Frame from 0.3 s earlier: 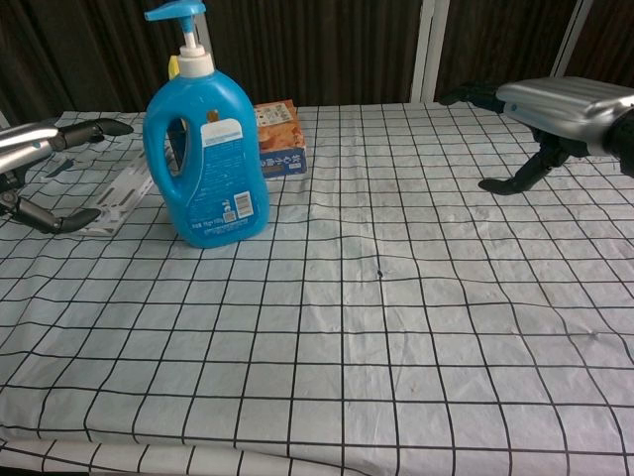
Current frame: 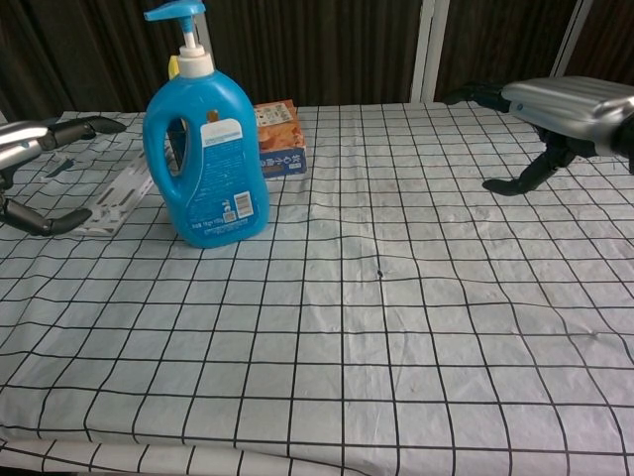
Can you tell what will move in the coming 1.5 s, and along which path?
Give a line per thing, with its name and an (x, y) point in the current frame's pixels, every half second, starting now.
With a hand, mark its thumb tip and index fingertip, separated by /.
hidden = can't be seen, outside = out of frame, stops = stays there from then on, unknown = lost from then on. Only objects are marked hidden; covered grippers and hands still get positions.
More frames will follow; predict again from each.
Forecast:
left robot hand: (91, 212)/(126, 128) (109, 241)/(146, 152) (191, 232)/(222, 173) (183, 224)/(213, 161)
right robot hand: (482, 184)/(445, 101) (611, 192)/(564, 96) outside outside

